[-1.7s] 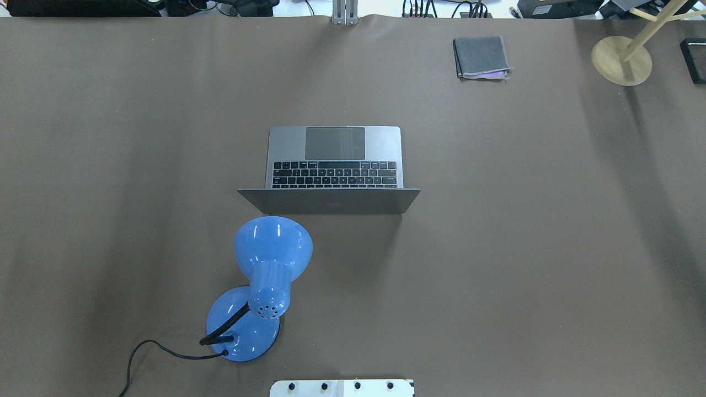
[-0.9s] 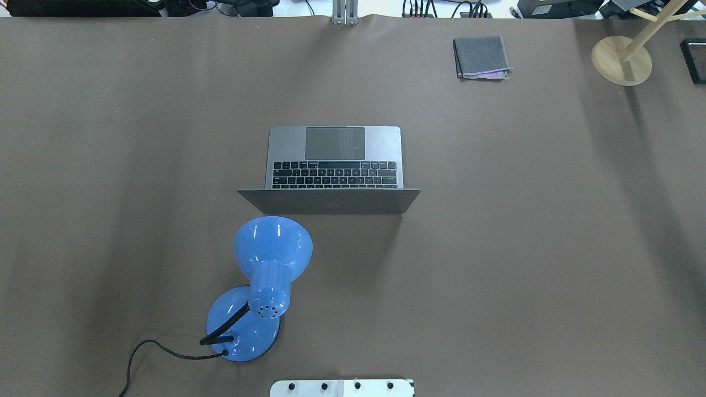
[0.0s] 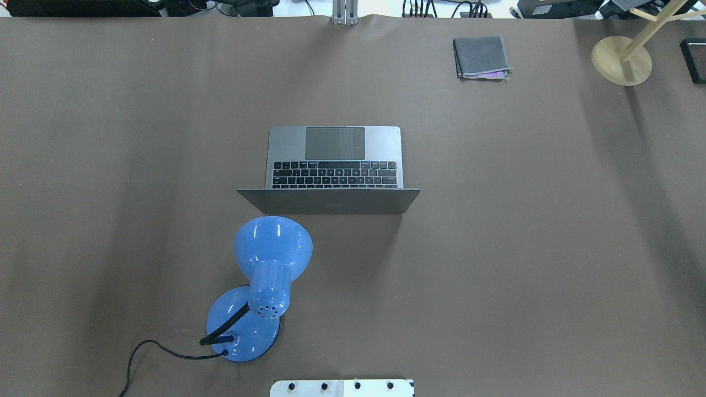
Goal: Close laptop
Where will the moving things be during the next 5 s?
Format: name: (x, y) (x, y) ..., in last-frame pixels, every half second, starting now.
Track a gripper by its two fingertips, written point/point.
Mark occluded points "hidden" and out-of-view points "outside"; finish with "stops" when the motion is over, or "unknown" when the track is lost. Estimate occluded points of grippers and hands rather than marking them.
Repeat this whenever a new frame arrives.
robot's left gripper: outside outside outside outside outside outside/(19, 91) (80, 102)/(119, 93) (147, 113)/(153, 111) (184, 144)/(184, 144) (211, 186)/(211, 186) (223, 212)/(223, 212)
robot's right gripper: outside outside outside outside (705, 117)/outside (612, 97)/(652, 97) (536, 121)/(574, 126) (505, 161)/(512, 162) (477, 201)/(477, 201) (450, 238)/(450, 238) (443, 250)/(443, 250)

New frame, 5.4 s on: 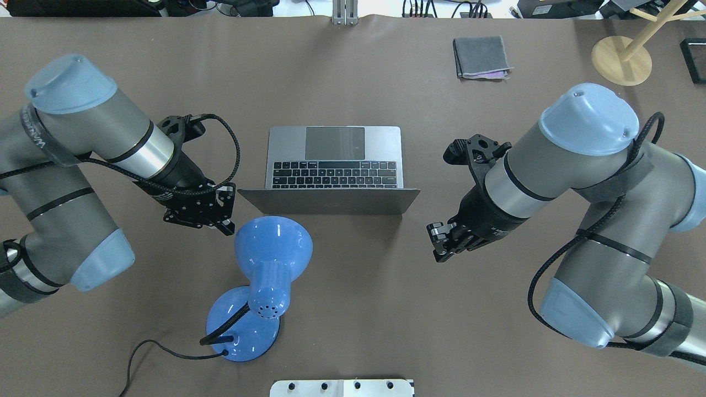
robot's left gripper: (231, 230)/(231, 230) (240, 241)/(240, 241) (261, 246)/(261, 246) (279, 238)/(279, 238) (282, 187)/(282, 187) (279, 168)/(279, 168) (290, 155)/(290, 155) (291, 145)/(291, 145) (287, 147)/(287, 147) (292, 132)/(292, 132) (241, 117)/(251, 113)
robot's right gripper: (437, 257)/(437, 257) (422, 254)/(422, 254) (399, 239)/(399, 239) (388, 217)/(388, 217) (385, 179)/(385, 179) (368, 154)/(368, 154) (364, 139)/(364, 139) (369, 136)/(369, 136) (369, 143)/(369, 143) (363, 117)/(364, 118) (405, 101)/(430, 103)

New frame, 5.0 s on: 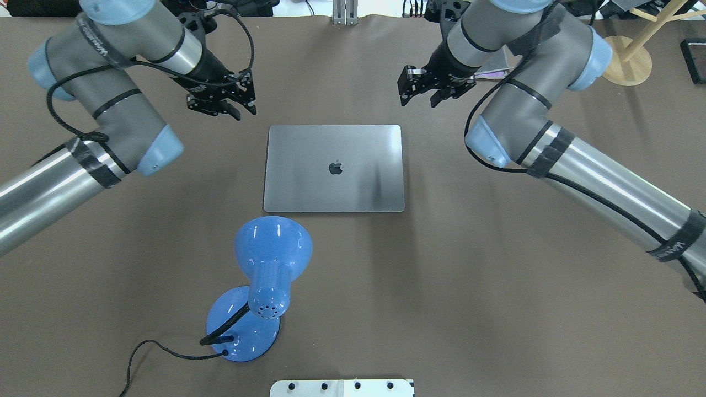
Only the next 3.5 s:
robot's left gripper: (241, 117)/(251, 113) (108, 95)/(145, 85) outside outside outside stops
robot's right gripper: (405, 101)/(430, 103) (509, 80)/(550, 78) (625, 114)/(667, 103) (683, 150)/outside outside outside outside outside

